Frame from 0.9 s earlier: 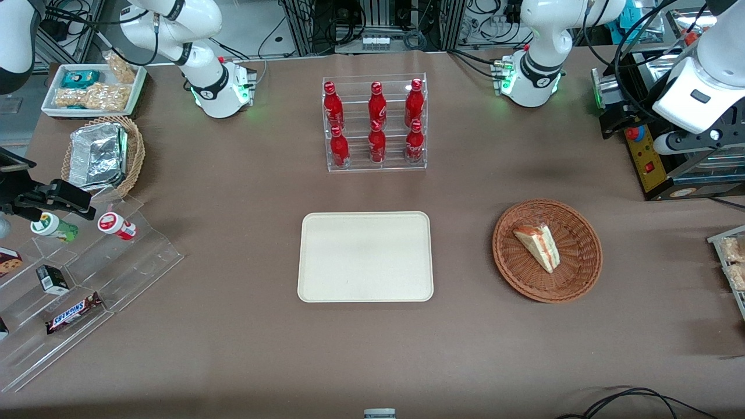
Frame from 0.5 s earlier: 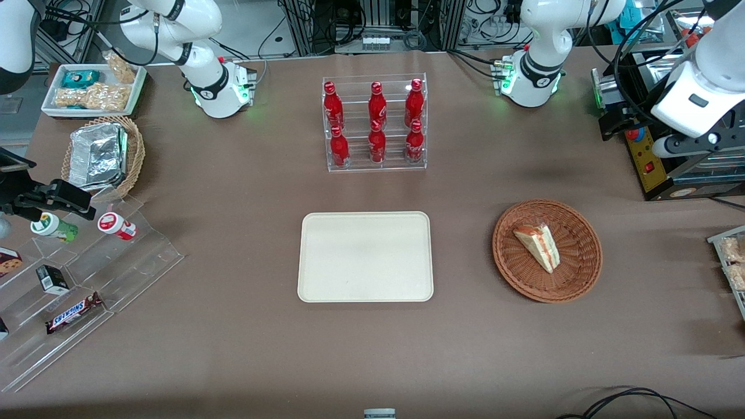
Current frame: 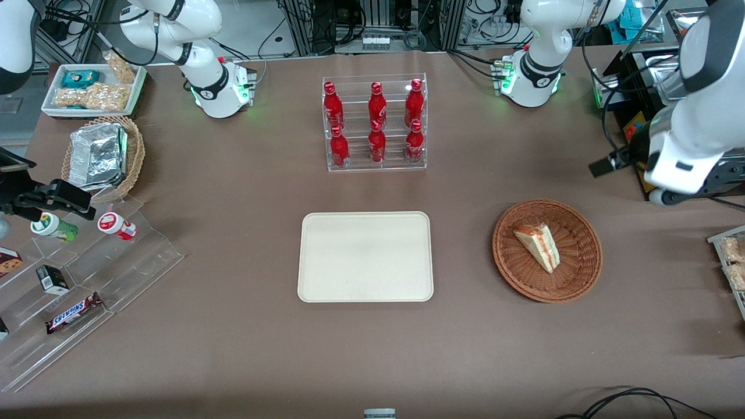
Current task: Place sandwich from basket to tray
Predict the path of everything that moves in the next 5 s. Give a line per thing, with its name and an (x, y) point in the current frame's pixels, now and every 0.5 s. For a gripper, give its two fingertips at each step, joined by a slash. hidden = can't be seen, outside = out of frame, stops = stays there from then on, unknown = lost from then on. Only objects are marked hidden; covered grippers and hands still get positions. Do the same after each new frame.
triangular sandwich: (538, 247) (538, 247) (538, 247) (538, 247) (538, 247) (532, 243) (477, 230) (405, 229) (375, 237) stops
gripper: (595, 169)/(636, 150) (570, 230)/(593, 202) (546, 253)/(563, 226) (538, 256)/(553, 230) (527, 253)/(541, 229) (534, 246)/(540, 238) (478, 220)/(483, 217) (390, 209)/(395, 208) (372, 231)/(378, 229) (360, 236)/(384, 232) (377, 223)/(413, 215)

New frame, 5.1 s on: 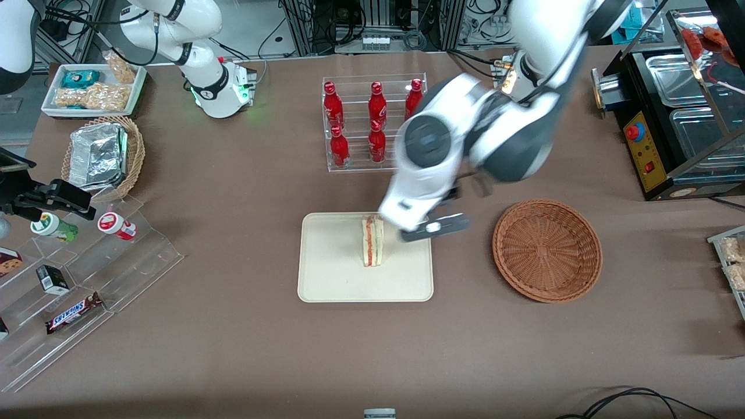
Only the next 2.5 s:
gripper: (403, 210)/(443, 201) (525, 152)/(571, 143) (600, 131)/(643, 117) (631, 120)/(681, 107) (625, 119)/(672, 109) (633, 124)/(682, 112)

